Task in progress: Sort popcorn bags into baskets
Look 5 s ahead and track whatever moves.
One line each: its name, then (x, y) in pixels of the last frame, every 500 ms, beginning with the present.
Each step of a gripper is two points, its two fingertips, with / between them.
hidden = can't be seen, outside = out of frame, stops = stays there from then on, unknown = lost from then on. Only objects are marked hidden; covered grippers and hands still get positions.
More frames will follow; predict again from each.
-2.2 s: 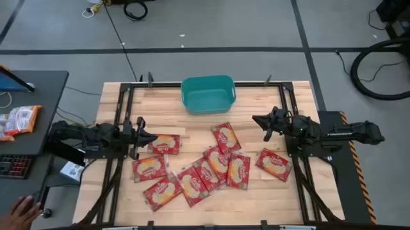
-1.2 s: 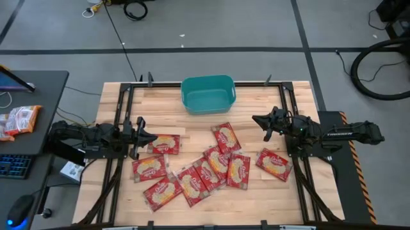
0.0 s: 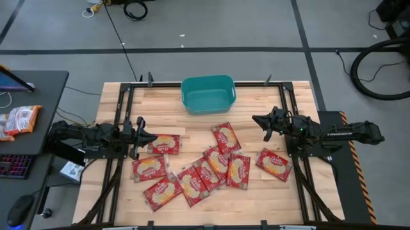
robot's left gripper: (158, 137)/(158, 138) (155, 134)/(155, 135) (160, 129)/(160, 130) (171, 139)/(171, 140) (185, 150)/(185, 153) (175, 152)/(176, 158) (157, 166)/(158, 172) (158, 177)/(160, 183) (187, 158)/(188, 165) (203, 155)/(202, 161) (213, 160)/(209, 164)
robot's right gripper: (252, 117)/(252, 116) (254, 113)/(254, 112) (255, 111)/(255, 111) (244, 112)/(244, 112) (232, 119)/(232, 117) (230, 131)/(231, 127) (229, 135)/(230, 131) (227, 135)/(228, 130) (226, 132)/(227, 127) (228, 136)/(229, 131) (231, 141)/(232, 137)

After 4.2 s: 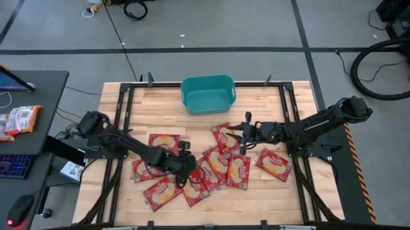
red popcorn bag: (218, 162) (218, 162) (219, 162) (218, 160) (212, 139) (209, 121) (208, 112) (208, 104) (208, 100) stops
robot's left gripper: (195, 157)/(195, 163) (209, 156)/(206, 162) (215, 160)/(212, 163) (214, 161)/(213, 161) (208, 141)/(208, 142) (205, 108)/(205, 108) (207, 96)/(207, 97) (203, 96)/(204, 98) (217, 107)/(217, 114) (214, 128)/(212, 134) (221, 140)/(217, 146)
robot's right gripper: (226, 133)/(227, 129) (230, 138)/(231, 134) (231, 143)/(232, 139) (231, 144)/(232, 140) (232, 139)/(233, 134) (231, 134)/(233, 130) (230, 135)/(231, 131) (230, 136)/(231, 132) (230, 136)/(231, 132) (231, 137)/(233, 133) (236, 135)/(238, 131)

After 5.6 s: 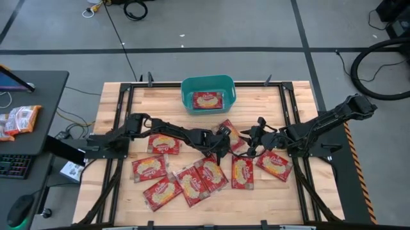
red popcorn bag: (229, 135) (230, 135) (230, 138) (232, 139) (232, 138) (227, 138) (219, 121) (214, 97) (209, 97) (206, 100) (206, 100)
robot's left gripper: (225, 137)/(220, 143) (223, 138)/(221, 140) (226, 143)/(222, 147) (227, 139)/(222, 145) (226, 139)/(222, 144) (220, 141)/(220, 141) (213, 129)/(213, 129) (207, 100)/(207, 100) (205, 95)/(205, 96) (210, 101)/(211, 108) (202, 135)/(201, 142)

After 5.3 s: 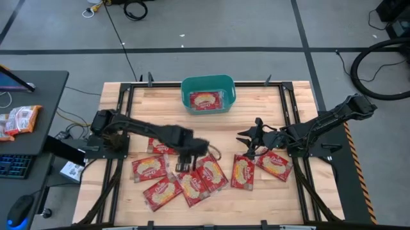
red popcorn bag: (150, 168) (150, 168) (150, 168) (150, 168) (150, 168) (150, 168) (150, 168) (152, 168) (163, 157) (184, 138) (201, 115)
robot's left gripper: (189, 151)/(189, 158) (165, 161)/(165, 168) (154, 177)/(156, 184) (148, 180)/(151, 191) (144, 172)/(147, 181) (148, 170)/(150, 179) (149, 175)/(151, 180) (149, 176)/(149, 176) (160, 164)/(160, 164) (180, 144)/(180, 144) (199, 121)/(199, 121)
robot's right gripper: (236, 138)/(238, 134) (233, 131)/(234, 126) (230, 120)/(232, 115) (229, 112)/(231, 108) (228, 113)/(229, 109) (227, 116)/(228, 111) (227, 117)/(228, 113) (227, 116)/(228, 112) (226, 121)/(227, 117) (227, 129)/(228, 125) (230, 137)/(231, 133)

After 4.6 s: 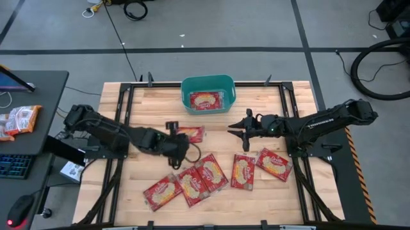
red popcorn bag: (188, 135) (204, 110) (204, 99) stops
robot's left gripper: (185, 140)/(185, 140) (201, 116)/(201, 116) (205, 97)/(205, 97) (205, 101)/(205, 107) (202, 129)/(202, 136) (179, 145)/(180, 151) (173, 151)/(174, 157) (162, 153)/(162, 158) (161, 150)/(161, 155) stops
robot's right gripper: (228, 131)/(229, 127) (231, 138)/(231, 134) (231, 139)/(232, 135) (232, 139)/(232, 135) (230, 132)/(231, 128) (227, 122)/(228, 118) (226, 119)/(227, 114) (226, 122)/(227, 117) (226, 124)/(227, 119) stops

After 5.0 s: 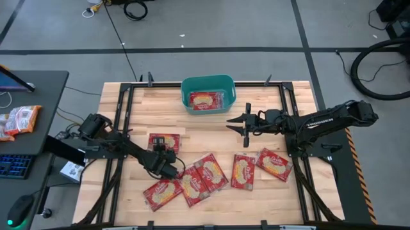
red popcorn bag: (164, 143) (165, 146) (190, 133) (204, 105) (208, 91) (206, 98) stops
robot's left gripper: (163, 149)/(163, 153) (165, 152)/(165, 153) (187, 142)/(187, 143) (202, 114)/(202, 114) (206, 97)/(206, 98) (203, 96)/(204, 101) (210, 131)/(210, 139) (187, 175)/(188, 183) (173, 197)/(177, 203) (167, 200)/(172, 206) (153, 189)/(157, 196)
robot's right gripper: (226, 126)/(227, 122) (226, 126)/(227, 122) (226, 126)/(227, 121) (226, 126)/(227, 122) (227, 130)/(227, 126) (227, 131)/(228, 127) (227, 129)/(227, 125) (227, 119)/(228, 114) (227, 114)/(228, 109) stops

